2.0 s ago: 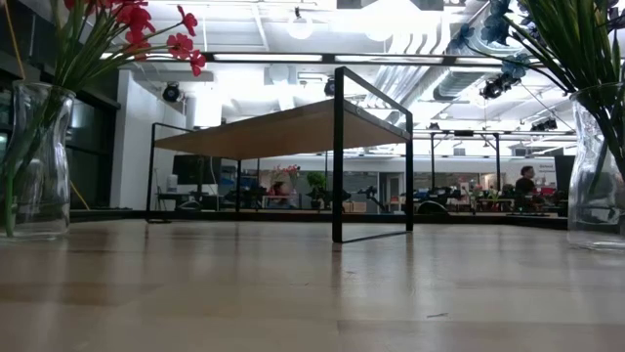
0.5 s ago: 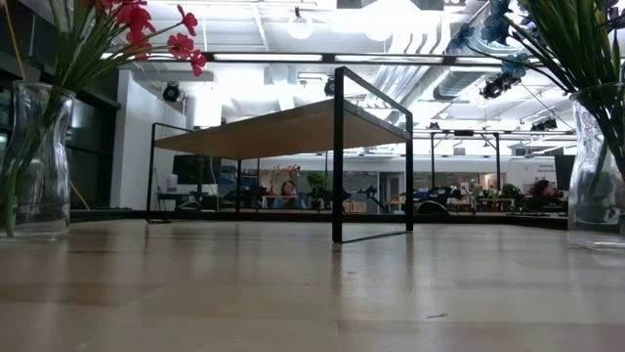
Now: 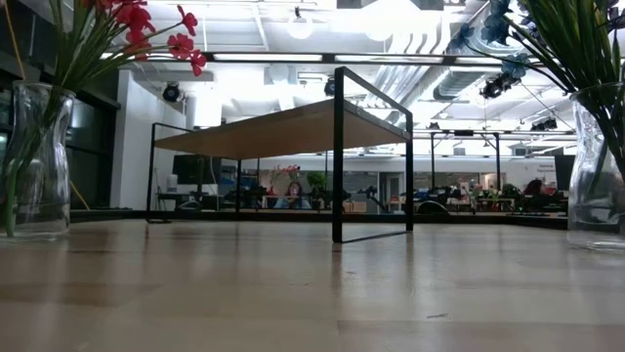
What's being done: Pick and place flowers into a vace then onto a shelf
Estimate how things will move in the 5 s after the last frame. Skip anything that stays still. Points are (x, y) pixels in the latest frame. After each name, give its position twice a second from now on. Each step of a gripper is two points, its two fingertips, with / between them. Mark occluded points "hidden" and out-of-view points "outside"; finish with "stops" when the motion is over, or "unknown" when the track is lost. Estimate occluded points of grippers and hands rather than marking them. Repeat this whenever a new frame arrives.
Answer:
red flower bunch with dark green stem: hidden hidden hidden (19, 16) (31, 22) (35, 24) (38, 27) (38, 28) (52, 30) (52, 34) (55, 37)

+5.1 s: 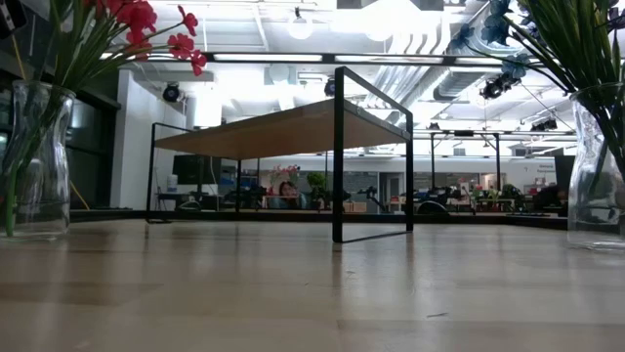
red flower bunch with dark green stem: (56, 38) (58, 46) (61, 54) (57, 61) (54, 69) stops

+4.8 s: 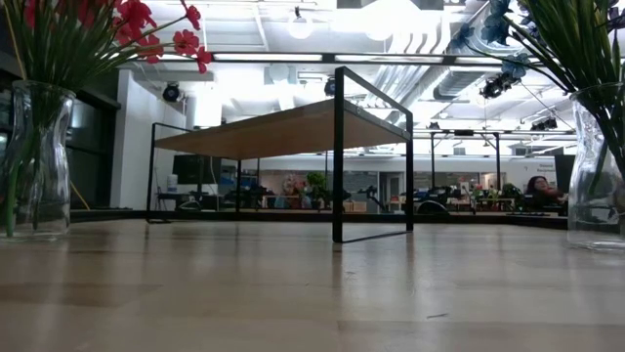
robot's left gripper: outside outside (91, 35)/(80, 1) (84, 64)/(77, 35) (72, 72)/(69, 46) (59, 18)/outside (52, 12)/outside (49, 15)/outside (25, 7)/outside outside (39, 50)/outside

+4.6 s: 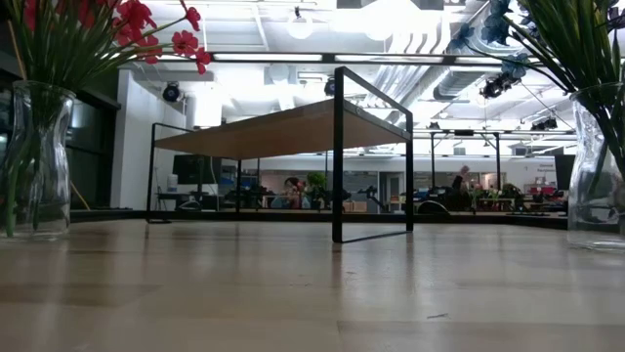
robot's left gripper: outside (36, 60)/outside (39, 73)/outside (43, 61)/outside (36, 47)/outside (54, 54)/outside (51, 71)/(15, 1) (30, 60)/outside (33, 72)/outside (22, 75)/(17, 4) outside

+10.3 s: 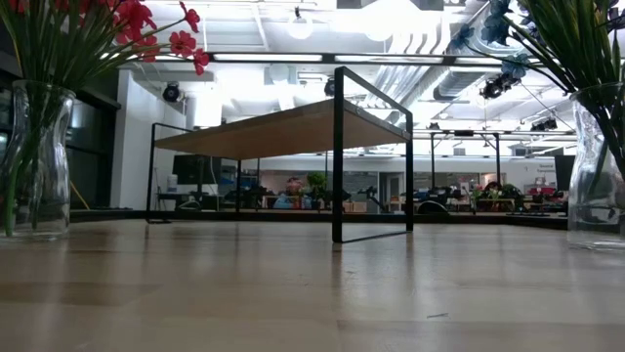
clear glass vase: (37, 161) (37, 161) (37, 161) (37, 161) (37, 161) (37, 161) (37, 161) (40, 160) (42, 160) (45, 160) (64, 104)
red flower bunch with light green stem: (83, 69) (83, 69) (83, 69) (83, 69) (83, 69) (83, 69) (83, 69) (86, 72) (89, 75) (102, 71) (82, 58)
red flower bunch with dark green stem: (52, 70) (52, 70) (52, 70) (52, 70) (52, 70) (52, 70) (52, 70) (56, 71) (61, 71) (72, 70) (75, 51)
robot's left gripper: outside outside outside/(5, 84) outside/(29, 100) (15, 110)/(62, 103) (31, 121)/(78, 118) (47, 129)/(91, 127) (57, 131)/(97, 132) (70, 138)/(110, 142) (96, 138)/(116, 140) (111, 100)/(131, 99)

